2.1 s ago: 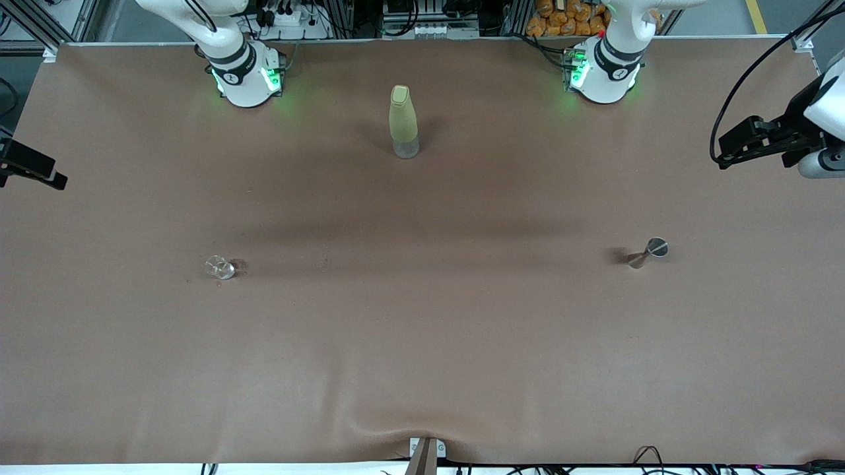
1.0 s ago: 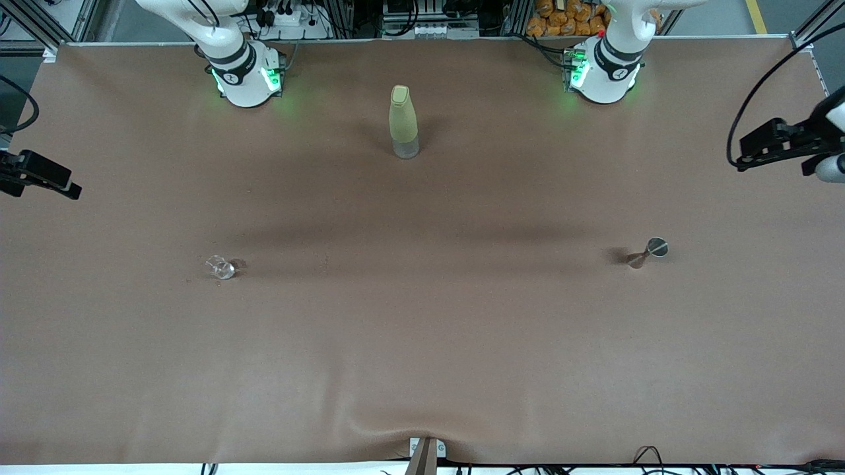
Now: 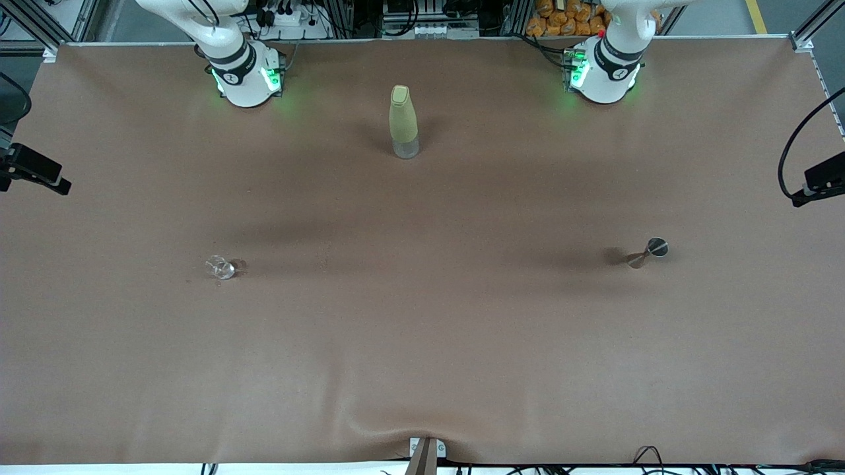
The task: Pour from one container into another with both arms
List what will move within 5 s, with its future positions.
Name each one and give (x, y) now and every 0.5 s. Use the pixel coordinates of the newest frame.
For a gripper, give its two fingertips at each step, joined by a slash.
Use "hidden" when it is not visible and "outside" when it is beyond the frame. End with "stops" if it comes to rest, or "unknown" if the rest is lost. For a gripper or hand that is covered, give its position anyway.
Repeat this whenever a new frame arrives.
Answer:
robot's left gripper: (791, 218)/outside (774, 229)/(823, 241) (787, 224)/(835, 247) (802, 220)/(836, 255) (763, 224)/(777, 262) (731, 227)/(736, 263) (698, 226)/(699, 262) (682, 227)/(681, 261) (666, 237)/(665, 272) (668, 241)/(669, 277) (668, 241)/(671, 279)
robot's right gripper: (11, 186)/(67, 189) (10, 185)/(66, 188) outside/(57, 178) outside/(5, 156) outside outside outside outside/(28, 199) (51, 266)/(76, 228) (98, 285)/(117, 250) (137, 292)/(154, 260)

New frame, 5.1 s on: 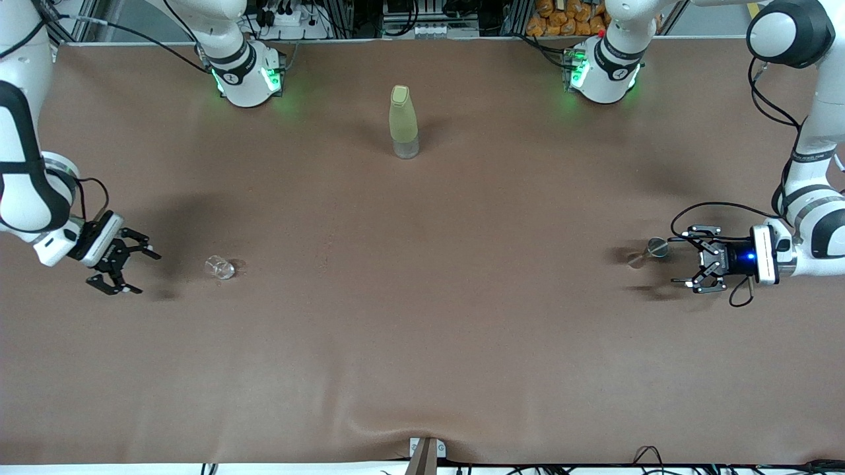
robot's left gripper: (668, 241)/(671, 279) (674, 239)/(678, 276) (664, 238)/(669, 274) (657, 237)/(661, 273) (653, 237)/(656, 272) (646, 237)/(648, 272) (644, 237)/(646, 271) (642, 238)/(644, 270) (641, 245)/(642, 266) (640, 250)/(641, 260) (640, 251)/(640, 259)
robot's right gripper: (141, 292)/(159, 260) (172, 284)/(187, 253) (186, 270)/(199, 239) (185, 268)/(200, 237) (187, 277)/(203, 245) (193, 281)/(209, 250) (197, 283)/(213, 253) (211, 286)/(225, 254) (224, 289)/(238, 258) (230, 289)/(242, 259) (241, 279)/(244, 272)

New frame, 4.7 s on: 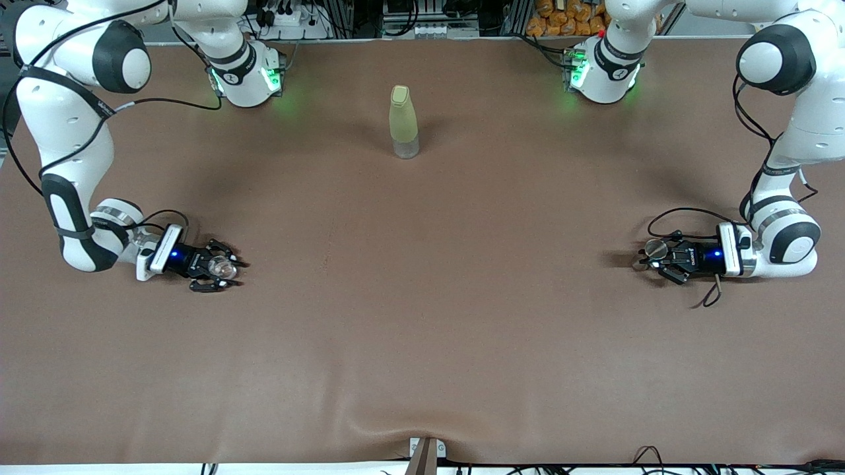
small clear glass: (222, 268) (221, 267) (216, 264) (196, 246) (231, 235) (275, 230) (316, 230) (347, 227) (371, 222) (379, 223) (378, 226)
steel jigger: (647, 255) (642, 258) (616, 272) (560, 285) (504, 288) (439, 278) (404, 274) (385, 269) (375, 267) (377, 270) (381, 274)
robot's left gripper: (640, 251)/(640, 259) (638, 253)/(638, 261) (605, 273)/(606, 281) (550, 288)/(550, 296) (496, 286)/(496, 294) (427, 279)/(428, 287) (398, 272)/(398, 281) (377, 267)/(378, 275) (369, 267)/(370, 275) (374, 272)/(375, 281) (378, 276)/(379, 284)
robot's right gripper: (237, 285)/(245, 266) (243, 279)/(245, 273) (242, 277)/(244, 271) (218, 255)/(219, 247) (258, 234)/(258, 227) (307, 232)/(307, 224) (347, 234)/(348, 226) (376, 234)/(377, 226) (406, 229)/(407, 221) stops

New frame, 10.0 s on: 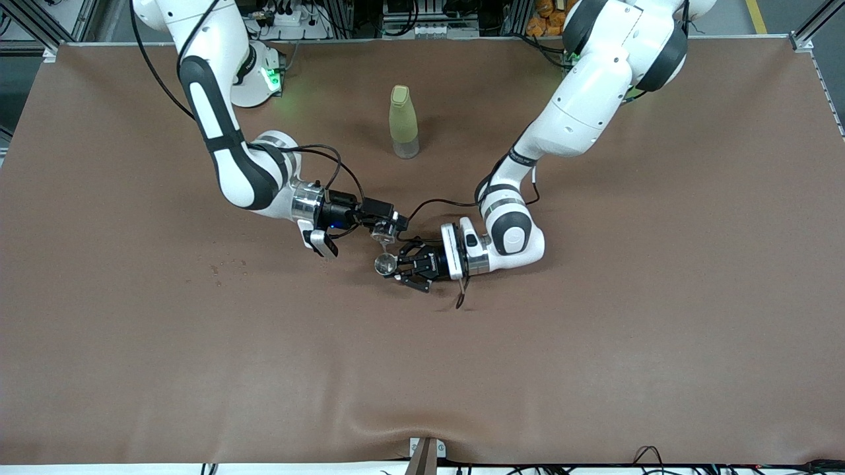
small clear glass: (384, 234) (384, 235) (384, 236) (367, 242) (320, 248) (264, 247) (221, 242) (191, 239) (199, 241) (206, 250) (211, 260)
steel jigger: (387, 269) (384, 267) (386, 266) (390, 265) (421, 282) (489, 297) (570, 283) (626, 270) (621, 263) stops
robot's left gripper: (382, 270)/(383, 278) (380, 266)/(381, 275) (381, 266)/(382, 274) (382, 260)/(383, 268) (407, 283)/(409, 292) (486, 306)/(489, 315) (586, 283)/(587, 291) (619, 266)/(620, 274) (610, 260)/(611, 268) stops
robot's right gripper: (417, 226)/(417, 223) (418, 225)/(417, 223) (418, 225)/(417, 224) (406, 236)/(406, 232) (361, 254)/(362, 247) (282, 251)/(283, 243) (225, 248)/(227, 240) (220, 250)/(222, 244) (225, 252)/(226, 247) (229, 262)/(231, 256) (233, 271)/(234, 265)

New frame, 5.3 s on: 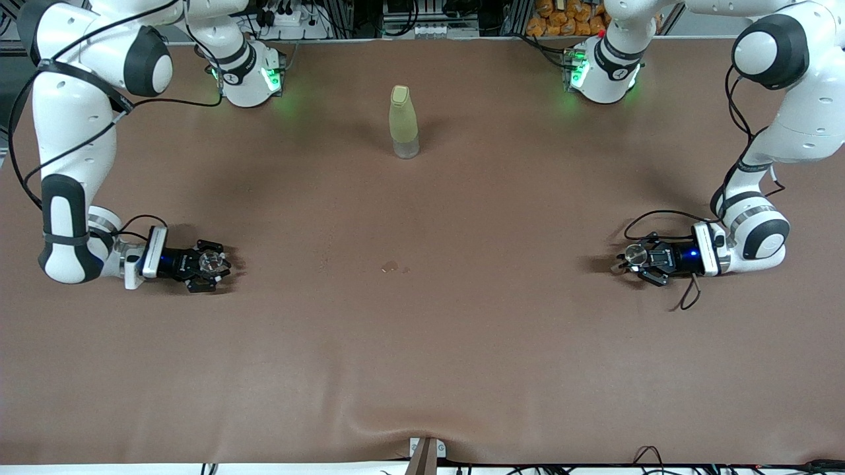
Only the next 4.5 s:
robot's left gripper: (618, 257)/(620, 265) (621, 253)/(624, 268) (626, 246)/(632, 275) (637, 244)/(645, 278) (664, 246)/(672, 281) (703, 258)/(710, 297) (727, 267)/(738, 307) (750, 261)/(764, 293) (738, 263)/(763, 282) (733, 256)/(776, 262)
robot's right gripper: (235, 273)/(236, 267) (239, 275)/(240, 267) (228, 287)/(234, 255) (212, 284)/(218, 251) (172, 277)/(178, 242) (104, 264)/(118, 228) (39, 232)/(68, 204) (15, 205)/(61, 187) (20, 195)/(72, 182) (41, 174)/(90, 165)

